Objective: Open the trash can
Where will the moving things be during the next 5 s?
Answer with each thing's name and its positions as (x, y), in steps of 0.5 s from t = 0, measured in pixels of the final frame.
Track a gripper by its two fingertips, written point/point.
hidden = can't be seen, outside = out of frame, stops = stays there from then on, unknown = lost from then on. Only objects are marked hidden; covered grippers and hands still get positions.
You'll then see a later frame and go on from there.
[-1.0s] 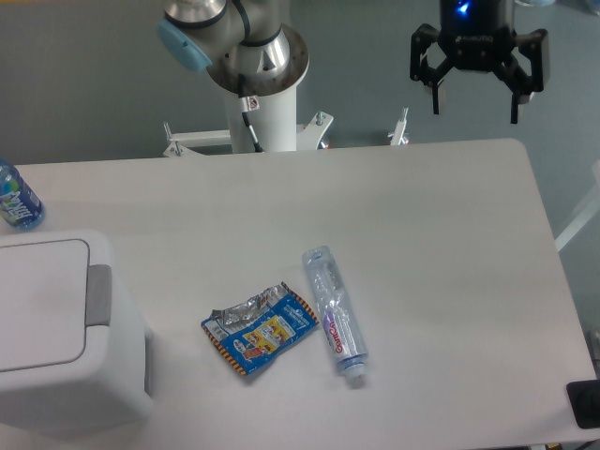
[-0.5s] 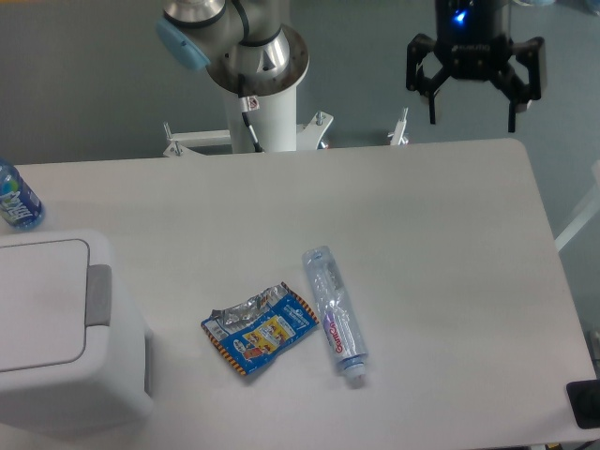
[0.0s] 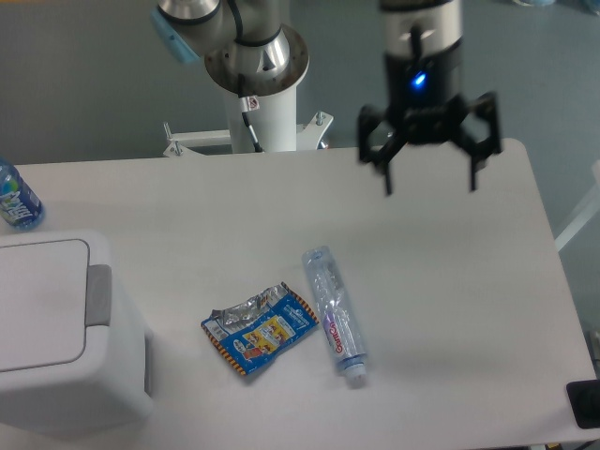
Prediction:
gripper: (485, 184)/(409, 191) (362, 254)/(289, 261) (284, 275)/(212, 283) (230, 290)/(155, 292) (210, 297)/(135, 297) (207, 301)/(132, 300) (200, 304)/(124, 303) (199, 307)/(124, 307) (201, 309)/(126, 309) stops

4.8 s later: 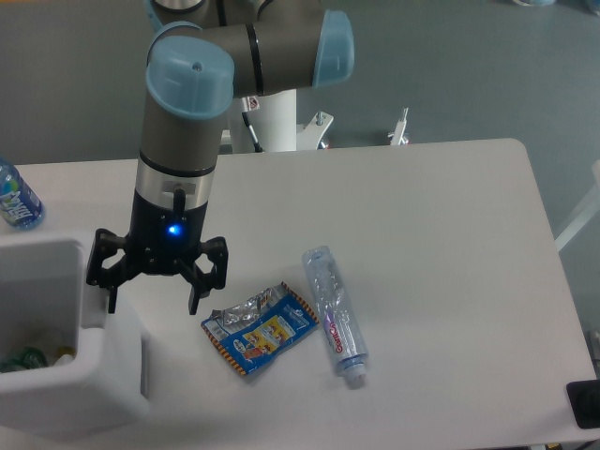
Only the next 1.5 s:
gripper: (202, 313)/(128, 313) (202, 307)/(124, 306) (327, 291)/(248, 296) (427, 250)/(355, 248)

